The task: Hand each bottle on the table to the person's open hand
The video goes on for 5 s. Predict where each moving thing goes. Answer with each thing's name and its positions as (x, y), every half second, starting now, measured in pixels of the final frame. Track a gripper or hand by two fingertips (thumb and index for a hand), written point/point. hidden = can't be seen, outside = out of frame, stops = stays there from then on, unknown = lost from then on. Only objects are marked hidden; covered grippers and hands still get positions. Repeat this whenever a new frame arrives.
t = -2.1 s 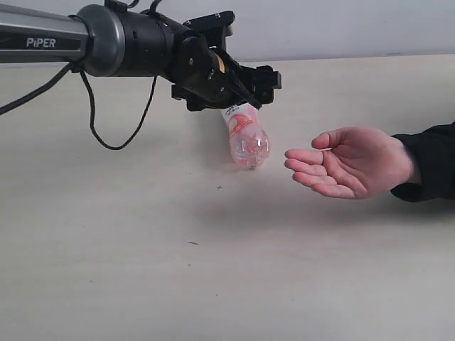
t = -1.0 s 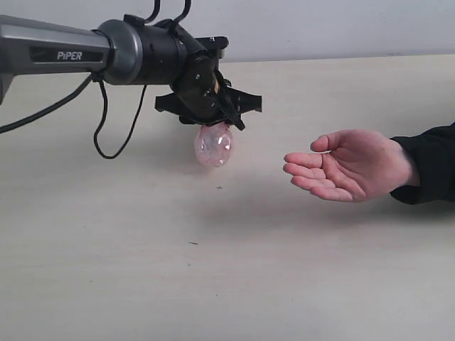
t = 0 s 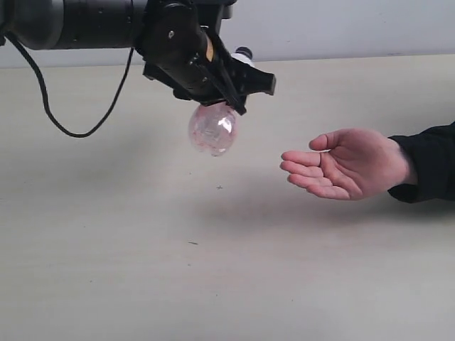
clear pink plastic bottle: (224, 102) (274, 92) (310, 113) (333, 133) (335, 139) (340, 134) hidden hidden hidden hidden hidden
person's hand: (310, 145)/(282, 156) (311, 140)/(281, 150) (318, 132)/(288, 144) (320, 132)/(288, 147) (323, 128)/(288, 137) (331, 111)/(299, 110) outside outside outside outside outside
robot's left gripper: (221, 96)/(256, 103) (271, 89)/(309, 87) (315, 114)/(359, 107) (333, 145)/(375, 129) (320, 150)/(392, 133) (278, 111)/(339, 117) (229, 150)/(230, 150) (130, 165)/(130, 165) (101, 165)/(102, 165) (28, 142)/(29, 142) outside

